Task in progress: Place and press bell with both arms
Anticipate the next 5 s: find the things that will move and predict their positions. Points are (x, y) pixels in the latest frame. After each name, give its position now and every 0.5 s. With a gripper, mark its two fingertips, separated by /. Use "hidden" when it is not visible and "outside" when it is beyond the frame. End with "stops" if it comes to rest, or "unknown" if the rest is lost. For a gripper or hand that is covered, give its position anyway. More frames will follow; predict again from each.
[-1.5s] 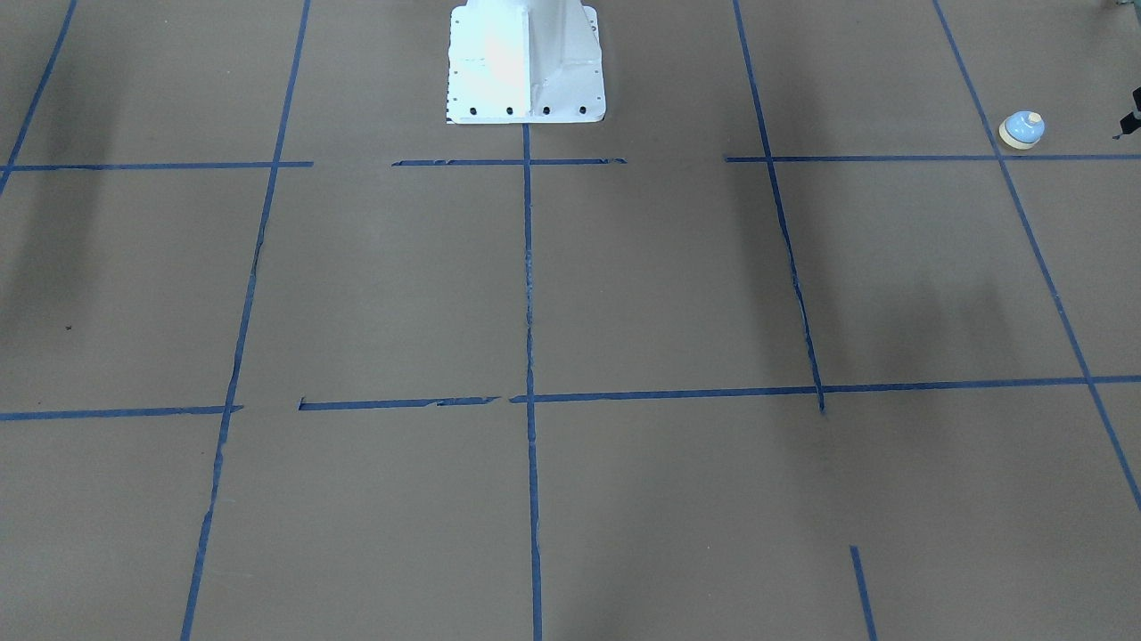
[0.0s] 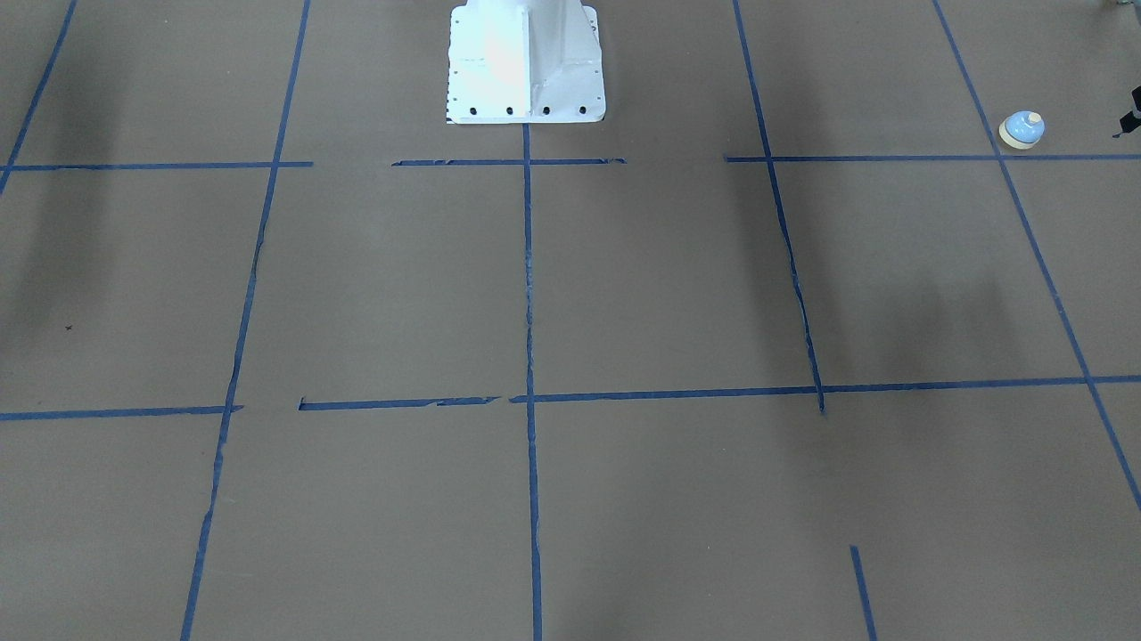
light blue bell: (1022, 130) (1022, 130) (1022, 130) (1022, 130) (1022, 130) (1022, 130) (1022, 130) (1022, 130) (1022, 130) (965, 152) (885, 182)
robot's left gripper: outside/(1126, 128) outside/(1123, 127) outside/(1117, 134) (1133, 168)/(1077, 165) (1084, 152)/(1035, 153) (1066, 132)/(1020, 134) (1058, 129)/(1011, 129) (1052, 129)/(1006, 128) (1043, 135)/(998, 134) (1030, 138)/(998, 137) (974, 156)/(946, 153)

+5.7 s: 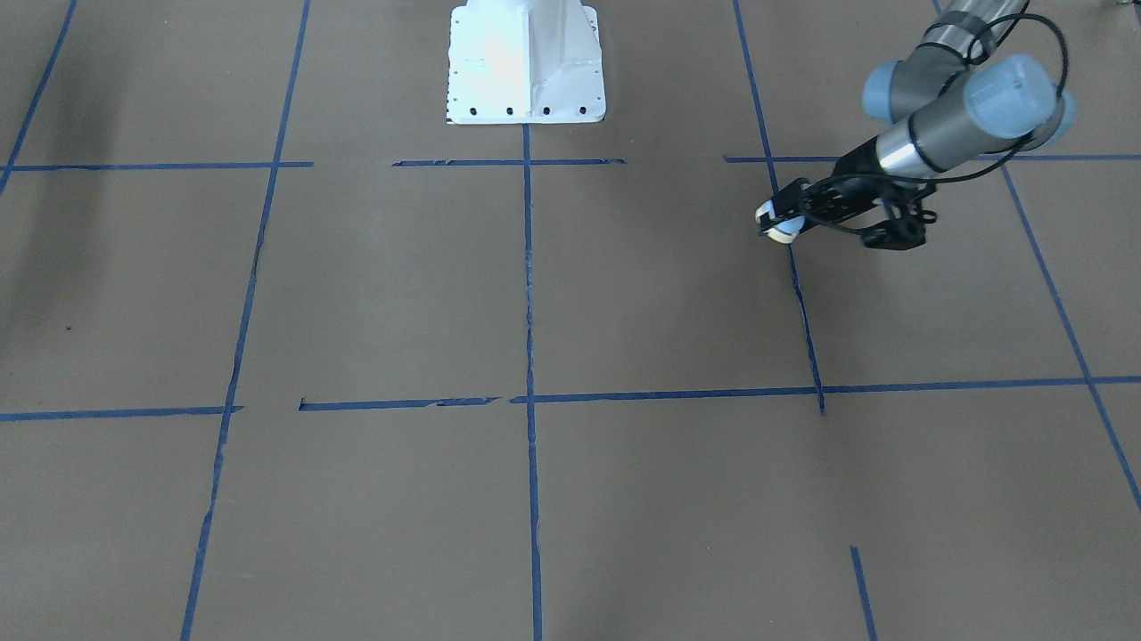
light blue bell: (779, 223) (672, 249) (566, 276) (516, 295) (521, 309) (526, 322) stops
robot's left gripper: (780, 230)/(749, 227) (623, 252)/(584, 257) (533, 286)/(492, 299) (541, 309)/(501, 325) (546, 312)/(507, 329) (563, 306)/(507, 330) (592, 253)/(533, 272) (655, 219)/(598, 237) (734, 178)/(677, 190) (779, 162)/(721, 172) (779, 161)/(721, 171)
robot's right gripper: outside outside outside outside outside outside outside (89, 199)/(17, 220) (373, 205)/(304, 217) (518, 252)/(473, 249) (522, 283)/(522, 283)

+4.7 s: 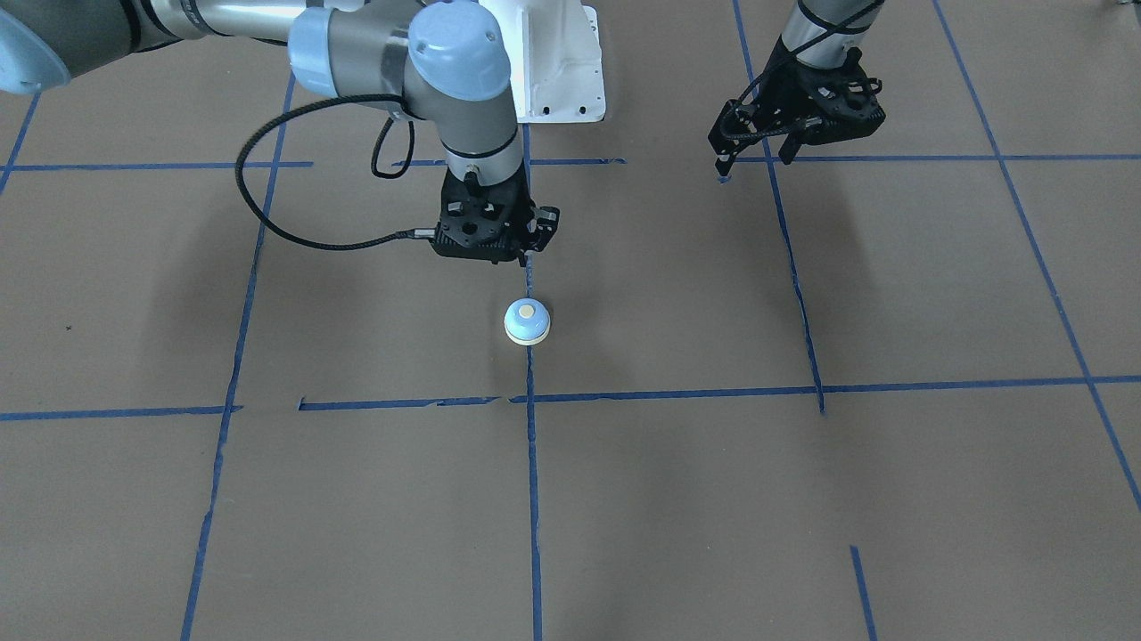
robot's left gripper: (781, 162)/(723, 172) (778, 161)/(720, 170) (777, 160)/(719, 170) (776, 160)/(718, 170) (776, 160)/(717, 169) (775, 159)/(717, 168) (776, 159)/(717, 169) (780, 161)/(721, 169) (822, 162)/(758, 161) (947, 160)/(878, 151) (1139, 139)/(1066, 123)
robot's right gripper: (529, 270)/(506, 268) (522, 286)/(522, 286) (525, 290)/(525, 290) (539, 303)/(539, 303) (529, 312)/(529, 312) (529, 311)/(529, 311) (476, 272)/(476, 272) (341, 244)/(333, 244) (168, 233)/(116, 238) outside outside

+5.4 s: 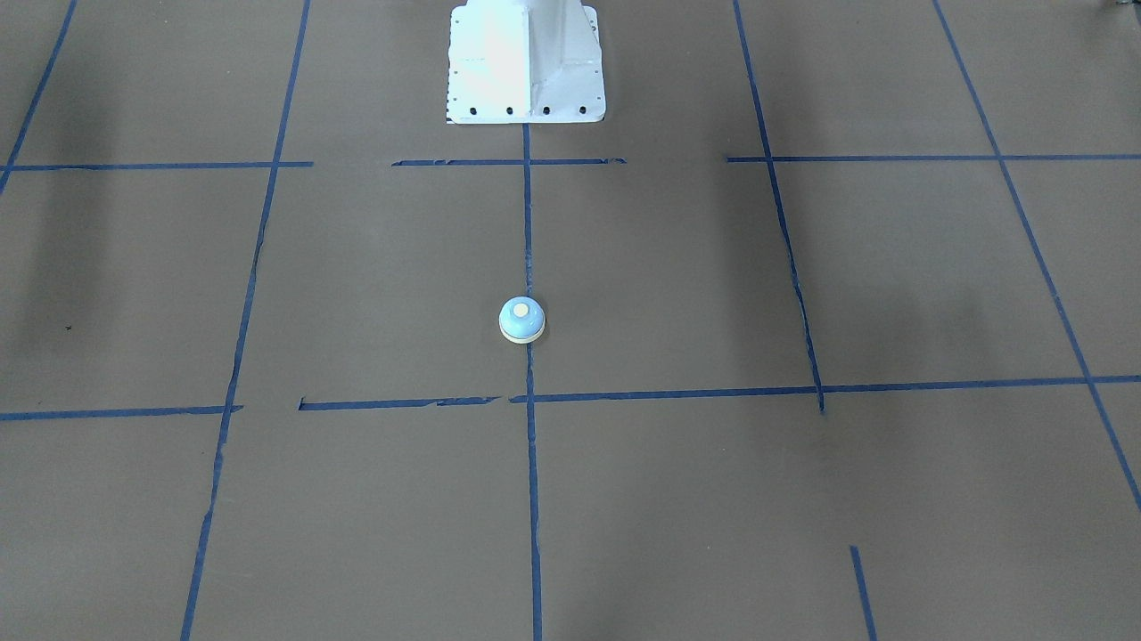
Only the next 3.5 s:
robot's left gripper: outside outside outside/(1139, 125) outside/(1128, 124) outside/(1121, 128) outside/(1109, 127) outside/(1114, 138) outside/(1136, 140)

